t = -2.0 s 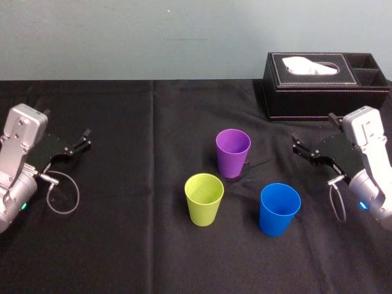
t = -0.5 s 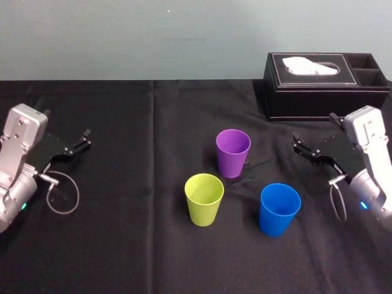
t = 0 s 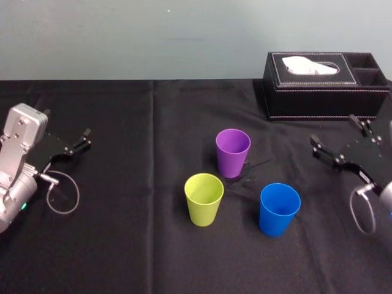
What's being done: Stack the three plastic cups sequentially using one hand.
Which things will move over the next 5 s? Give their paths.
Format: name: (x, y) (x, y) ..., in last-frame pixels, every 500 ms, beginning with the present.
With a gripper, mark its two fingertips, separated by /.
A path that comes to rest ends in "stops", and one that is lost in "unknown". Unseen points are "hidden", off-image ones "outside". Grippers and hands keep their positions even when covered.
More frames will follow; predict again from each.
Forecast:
blue plastic cup: (279, 209) (279, 209) (279, 209) (279, 209) (279, 209) (279, 209) (279, 209) (278, 209) (278, 204) (279, 182) (280, 159)
robot's right gripper: (313, 135)/(349, 118) (323, 171)/(352, 145) (310, 215)/(334, 183) (293, 230)/(314, 199) (279, 230)/(299, 201) (268, 222)/(288, 193) (261, 219)/(281, 190) (264, 214)/(279, 193) (265, 214)/(279, 193) (271, 196)/(289, 176) (268, 164)/(288, 143)

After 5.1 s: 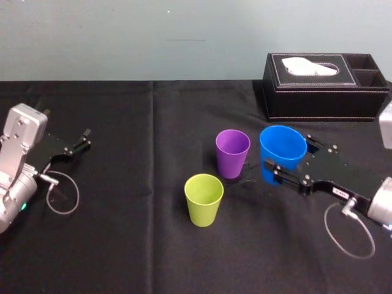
blue plastic cup: (281, 154) (257, 124) (241, 118) (235, 123) (235, 129) (235, 137) (233, 142) (232, 146) stops
robot's right gripper: (264, 156)/(284, 136) (242, 127)/(262, 109) (227, 120)/(247, 102) (219, 124)/(238, 107) (221, 131)/(240, 115) (222, 135)/(241, 119) (219, 139)/(245, 116) (222, 137)/(248, 115) (238, 164)/(263, 138) (235, 213)/(256, 181) (223, 223)/(242, 191)

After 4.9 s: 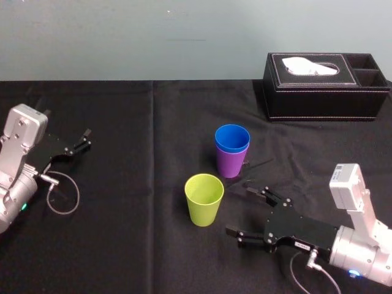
green plastic cup: (204, 199) (204, 199) (204, 199) (204, 199) (204, 199) (205, 198) (224, 187) (265, 159) (272, 134) (259, 119) (241, 116)
robot's right gripper: (225, 224)/(245, 191) (213, 220)/(231, 188) (198, 214)/(216, 184) (189, 211)/(207, 181) (191, 207)/(205, 185) (191, 207)/(205, 185) (208, 195)/(224, 174) (259, 165)/(279, 145) (268, 140)/(290, 121) (242, 120)/(263, 103) (225, 120)/(245, 104)

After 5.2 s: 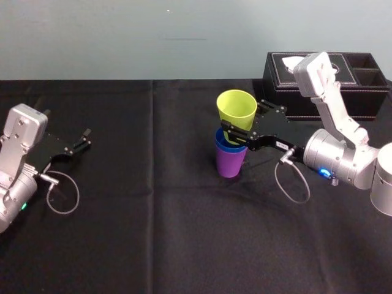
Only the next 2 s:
green plastic cup: (236, 116) (234, 118) (234, 119) (233, 125) (232, 140)

